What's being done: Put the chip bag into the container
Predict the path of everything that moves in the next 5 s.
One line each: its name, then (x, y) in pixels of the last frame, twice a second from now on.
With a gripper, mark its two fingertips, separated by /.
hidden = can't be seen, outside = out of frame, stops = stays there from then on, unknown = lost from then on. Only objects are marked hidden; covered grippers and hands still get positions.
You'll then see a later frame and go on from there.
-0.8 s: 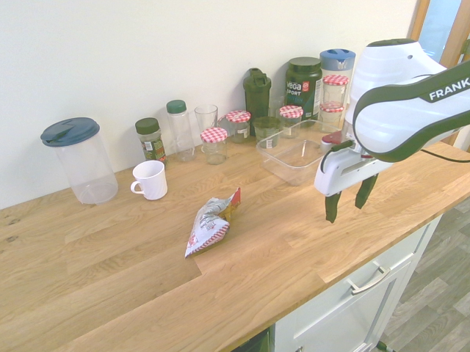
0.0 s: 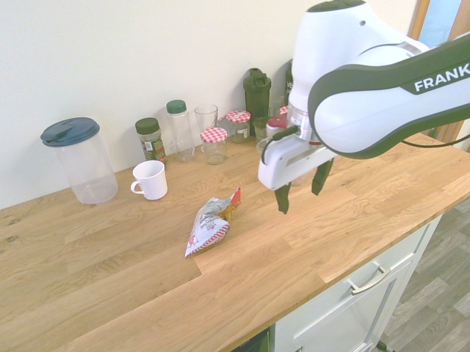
white and red chip bag: (212, 223) (212, 223) (212, 223) (212, 223) (213, 224) (214, 226) (230, 188) (278, 132) (313, 128) (322, 140) (323, 147)
robot gripper: (284, 213)/(316, 195) (238, 230)/(270, 208) (208, 238)/(240, 214) (207, 235)/(235, 214) (215, 236)/(231, 223) (221, 234)/(227, 228) (232, 196)/(237, 191) (276, 136)/(282, 131) (309, 128)/(315, 124) (317, 143)/(322, 139) (318, 153)/(323, 150)

